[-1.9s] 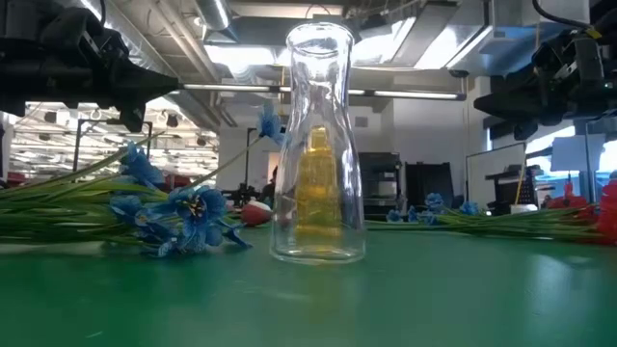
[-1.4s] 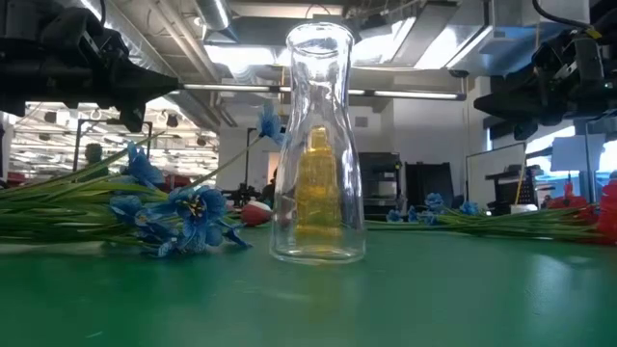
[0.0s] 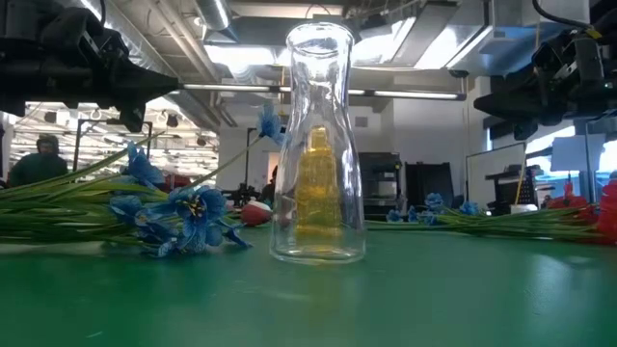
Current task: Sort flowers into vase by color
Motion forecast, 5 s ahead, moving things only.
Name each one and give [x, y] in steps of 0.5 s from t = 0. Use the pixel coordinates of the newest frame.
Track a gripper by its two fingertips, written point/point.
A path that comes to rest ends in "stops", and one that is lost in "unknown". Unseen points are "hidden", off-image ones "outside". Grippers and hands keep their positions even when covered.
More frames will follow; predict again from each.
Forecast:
blue flower sprig: [451, 214] [451, 214] [451, 214] [451, 214] [451, 214] [451, 214] [451, 214] [451, 214] [449, 213] [440, 180] [431, 147]
robot's right gripper: [476, 105]/[476, 105] [476, 105]/[476, 105] [476, 105]/[476, 105] [476, 105]/[475, 105] [472, 76]/[472, 76] [475, 116]/[476, 116] [465, 166]/[476, 167] [493, 202]/[506, 199] [494, 224]/[507, 220] [498, 225]/[499, 225] [439, 145]/[440, 146]

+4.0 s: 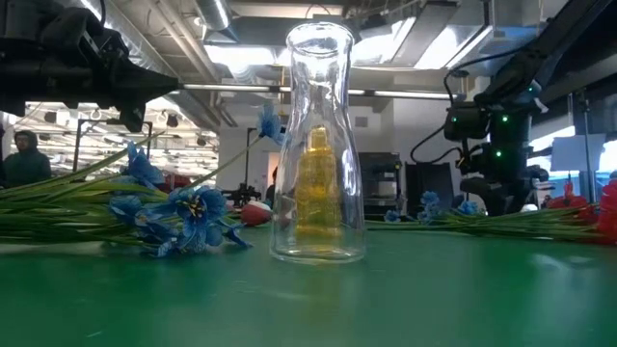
blue flower sprig: [449, 213] [440, 180] [431, 147] [426, 40] [375, 37] [328, 34] [323, 49] [319, 63] [318, 66] [323, 53] [323, 56]
robot's right gripper: [494, 224]/[507, 220] [498, 225]/[499, 225] [439, 145]/[440, 146] outside outside outside [315, 19]/[315, 19] [315, 23]/[315, 23] [320, 9]/[320, 9] outside outside

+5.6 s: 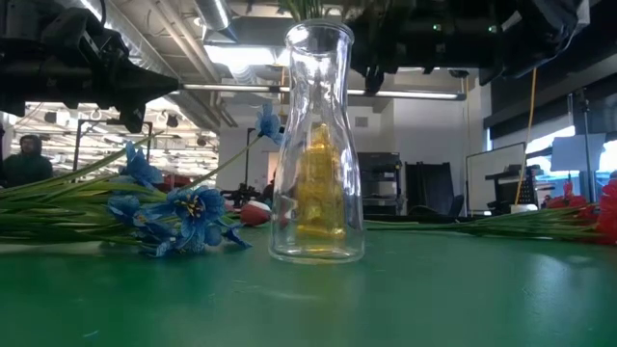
blue flower sprig: [308, 75] [291, 85] [284, 87] stops
blue flower sprig: [339, 218] [339, 218] [339, 218] [339, 218] [339, 218] [339, 218] [339, 218] [339, 218] [339, 218] [339, 196] [339, 143]
robot's left gripper: [176, 83]/[176, 83] [176, 83]/[176, 83] [176, 83]/[176, 83] [176, 83]/[176, 83] [176, 83]/[176, 83] [175, 64]/[175, 64] [178, 67]/[178, 67] [183, 93]/[183, 93] [201, 105]/[201, 105] [203, 107]/[203, 107] [205, 101]/[205, 101]
robot's right gripper: [310, 46]/[310, 47] [315, 57]/[317, 77] [357, 67]/[367, 80] [378, 98]/[388, 102] [378, 139]/[390, 145] [352, 172]/[361, 172] [357, 200]/[368, 198] [355, 202]/[365, 201] [354, 209]/[363, 209] [359, 227]/[364, 225] [370, 198]/[370, 198]

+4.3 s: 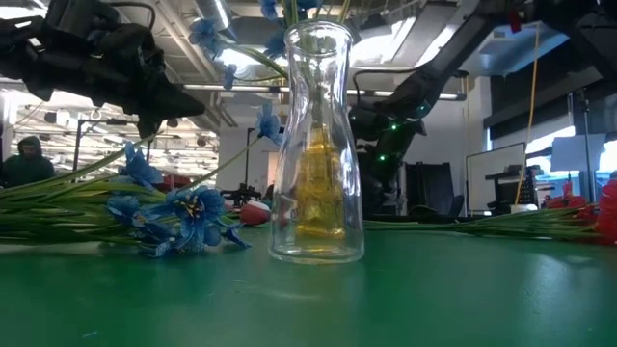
blue flower sprig: [339, 218] [339, 164] [339, 110] [341, 64] [350, 45] [347, 33] [324, 46] [316, 59] [308, 70] [303, 76] [301, 79]
robot's left gripper: [203, 107]/[203, 107] [204, 103]/[204, 103] [208, 81]/[208, 81] [209, 63]/[209, 63] [208, 51]/[208, 51] [208, 51]/[208, 51] [208, 52]/[208, 52] [208, 52]/[208, 52] [208, 52]/[208, 52] [208, 52]/[208, 52] [213, 42]/[213, 42]
robot's right gripper: [354, 226]/[363, 224] [371, 221]/[371, 221] [359, 147]/[359, 147] [363, 71]/[363, 71] [376, 18]/[376, 18] [347, 19]/[347, 19] [319, 39]/[319, 39] [312, 80]/[311, 83] [321, 84]/[315, 107] [340, 79]/[337, 101] [380, 75]/[380, 91]

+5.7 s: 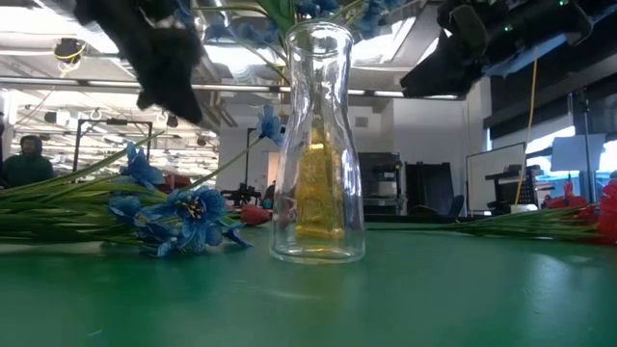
red tulip: [217, 216] [217, 216] [217, 216] [217, 216] [219, 199] [224, 157] hidden hidden hidden [327, 12] [322, 44]
robot's left gripper: [199, 123]/[201, 120] [177, 178]/[177, 175] [179, 207]/[178, 209] [172, 225]/[172, 226] [169, 225]/[169, 225] [201, 135]/[201, 135] outside outside outside outside outside

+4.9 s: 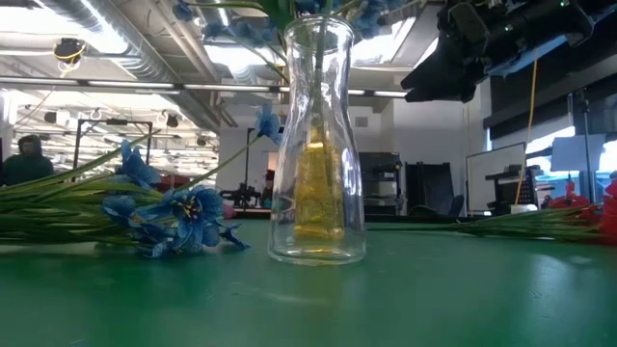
red tulip: [323, 43] [317, 50] [312, 57] [310, 77] [308, 119] [308, 130] stops
robot's left gripper: outside outside outside outside outside outside [194, 41]/[206, 40] [190, 142]/[200, 141] [159, 188]/[170, 187] [156, 220]/[165, 221] [171, 209]/[171, 209]
robot's right gripper: [402, 85]/[406, 99] [402, 85]/[406, 99] [403, 87]/[407, 100] [403, 86]/[407, 100] [404, 88]/[408, 101] [404, 89]/[408, 102] [404, 89]/[408, 102] [408, 96]/[412, 108] stops

